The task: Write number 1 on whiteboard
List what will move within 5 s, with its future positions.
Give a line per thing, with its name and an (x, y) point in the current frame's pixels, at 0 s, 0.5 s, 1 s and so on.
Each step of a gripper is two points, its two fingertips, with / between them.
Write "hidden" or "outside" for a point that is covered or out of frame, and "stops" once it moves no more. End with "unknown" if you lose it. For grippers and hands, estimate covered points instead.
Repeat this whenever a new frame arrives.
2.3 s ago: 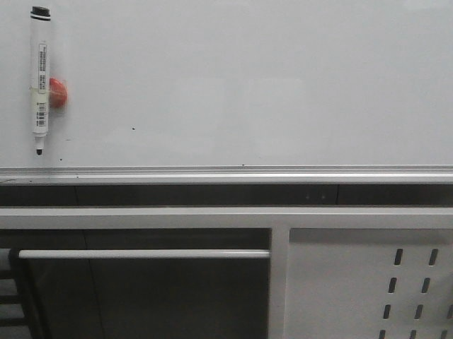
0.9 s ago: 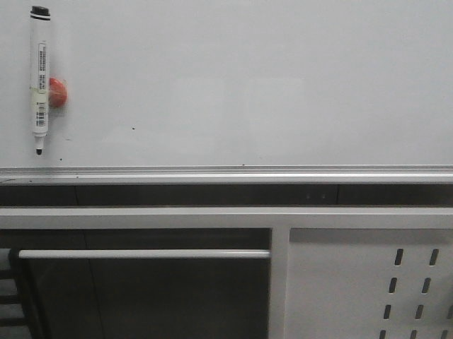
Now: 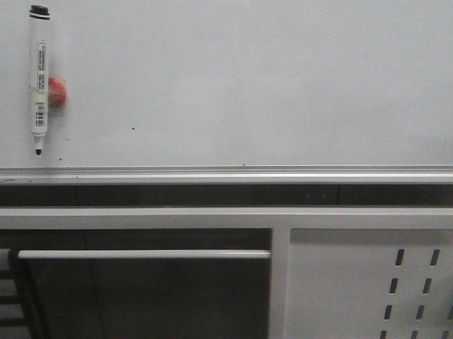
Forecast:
white marker with red magnet: (41, 81) (41, 81) (41, 81) (41, 81) (41, 81) (41, 81) (41, 81) (42, 81) (53, 82) (99, 88) (131, 107)
robot's left gripper: outside outside outside outside outside/(26, 112) (12, 162)/(45, 168) (27, 126)/(59, 129) (38, 123)/(61, 126) (55, 124)/(61, 125) (93, 136)/(98, 141) (103, 146)/(106, 154)

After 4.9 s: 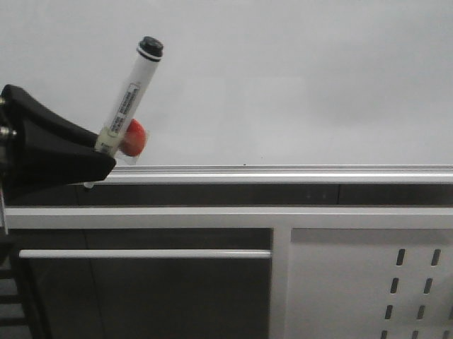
white marker with red magnet: (123, 114) (151, 101) (177, 95) (183, 91) (188, 88) (194, 84) (227, 53) (264, 50) hidden hidden hidden
robot's left gripper: (96, 158)/(100, 166) (117, 140)/(119, 150) (132, 133)/(135, 143) (140, 134)/(142, 143) (154, 117)/(157, 127) (150, 119)/(154, 131) (40, 62)/(67, 100) outside outside outside outside
robot's right gripper: outside (356, 9)/(356, 9) outside (239, 0)/(265, 15) (230, 17)/(254, 30) (240, 25)/(250, 29) outside outside outside outside outside

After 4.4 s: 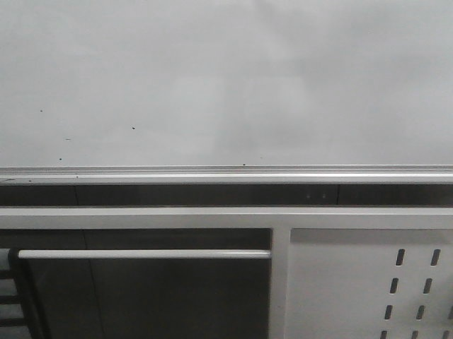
white marker with red magnet: hidden hidden (282, 11) (275, 69) (254, 104) (187, 92) (101, 51) (65, 45) (62, 60) (123, 50) (198, 76)
robot's left gripper: outside outside outside outside outside (8, 42)/(10, 98) outside (11, 68)/(11, 117) (56, 116)/(56, 160) (80, 74)/(82, 93) (91, 33)/(97, 71)
robot's right gripper: outside outside outside (320, 64)/(332, 60) (309, 43)/(321, 41) (236, 40)/(249, 40) outside outside outside outside (257, 17)/(268, 19)

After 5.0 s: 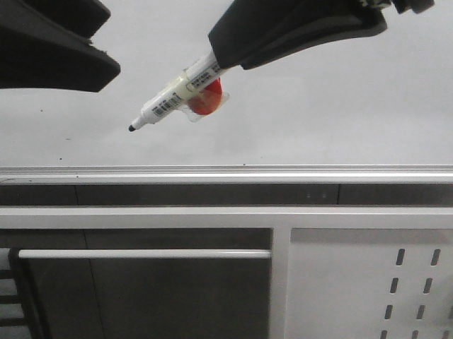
white marker with red magnet: (198, 76) (193, 72) (187, 67) (178, 47) (176, 44) (166, 39) (153, 32) (141, 25) (114, 40) (110, 68) (74, 67)
robot's left gripper: (91, 33)/(97, 71) (118, 86)/(122, 132) (125, 40)/(139, 81) (127, 42)/(141, 82) (126, 46)/(137, 77) (128, 49)/(137, 78) (131, 56)/(135, 70) (119, 58)/(125, 68) (105, 64)/(116, 65) (90, 97)/(103, 98) (68, 112)/(80, 113)
robot's right gripper: (257, 17)/(268, 19) (252, 7)/(263, 10) (251, 6)/(261, 9) outside outside outside outside outside outside stops

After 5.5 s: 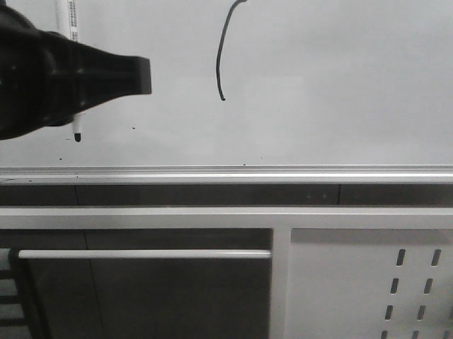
white marker with red magnet: (70, 40) (68, 27) (80, 30) (92, 32) (104, 35) (104, 32) (101, 33) (95, 37) (91, 39) stops
robot's left gripper: (66, 84)/(78, 83) (66, 66)/(78, 65) (80, 54)/(91, 53) (95, 67)/(105, 67) (99, 68)/(109, 68) (98, 68)/(111, 68) (81, 55)/(120, 55) (79, 53)/(120, 54) (79, 44)/(133, 49) (58, 62)/(115, 67) (54, 49)/(123, 59)

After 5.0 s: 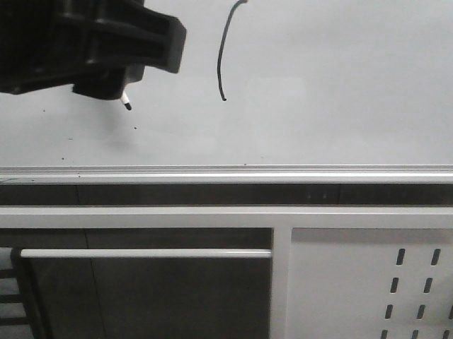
robot's left gripper: (54, 49)/(123, 59) outside outside outside outside outside outside outside outside stops

